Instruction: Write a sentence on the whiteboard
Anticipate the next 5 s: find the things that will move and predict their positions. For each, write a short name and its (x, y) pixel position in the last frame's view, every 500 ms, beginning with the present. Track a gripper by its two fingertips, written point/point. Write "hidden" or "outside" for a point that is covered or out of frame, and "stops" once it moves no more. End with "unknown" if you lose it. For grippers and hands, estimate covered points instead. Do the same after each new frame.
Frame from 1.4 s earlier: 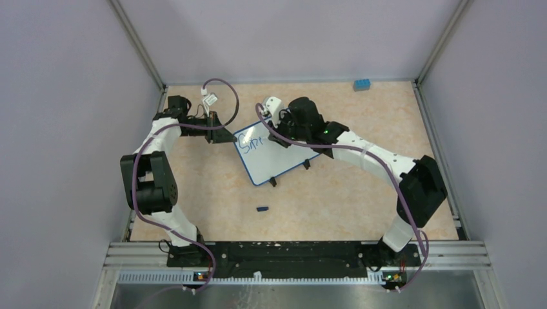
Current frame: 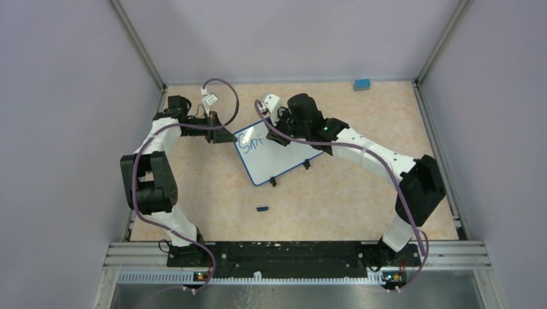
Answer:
robot's right gripper: (268, 135)/(268, 134) (272, 131)/(272, 129) (276, 129)/(276, 127) (272, 132)/(273, 131) (272, 130)/(273, 129) (272, 130)/(273, 129) (273, 136)/(274, 135) (276, 139)/(277, 137) (276, 136)/(277, 135) stops

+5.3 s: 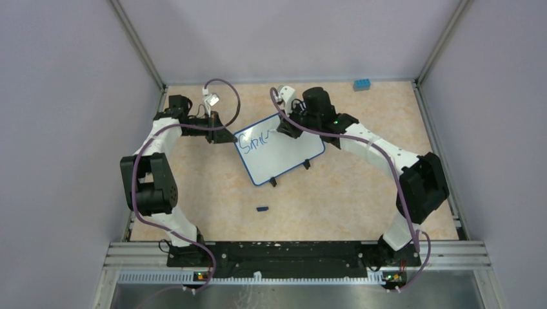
robot's right gripper: (279, 128)/(279, 127) (276, 126)/(277, 125) (274, 131)/(275, 130) (279, 139)/(279, 138) (281, 137)/(281, 136) (282, 136)/(283, 135) (283, 134)/(283, 133) (282, 135)/(282, 133) (283, 130)/(284, 128) stops

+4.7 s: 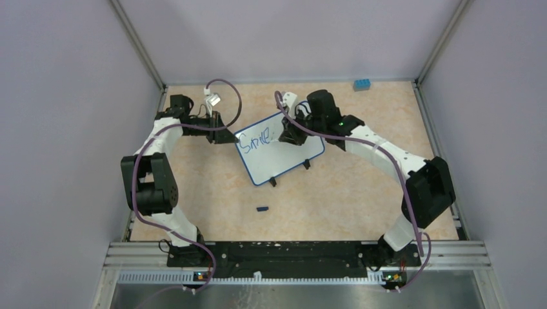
white marker pen: (280, 139) (285, 131) (287, 129) (291, 128) (290, 126) (289, 127) (290, 131) (290, 136) (289, 137) (292, 132) (296, 128)
robot's right gripper: (280, 137)/(281, 136) (285, 128)/(286, 127) (287, 128)/(288, 127) (292, 126)/(292, 124) (291, 124)/(292, 123) (289, 126)/(290, 125) (290, 129)/(291, 128) (291, 133)/(292, 132) (288, 136)/(289, 135) (294, 128)/(295, 127) (294, 125)/(295, 124)

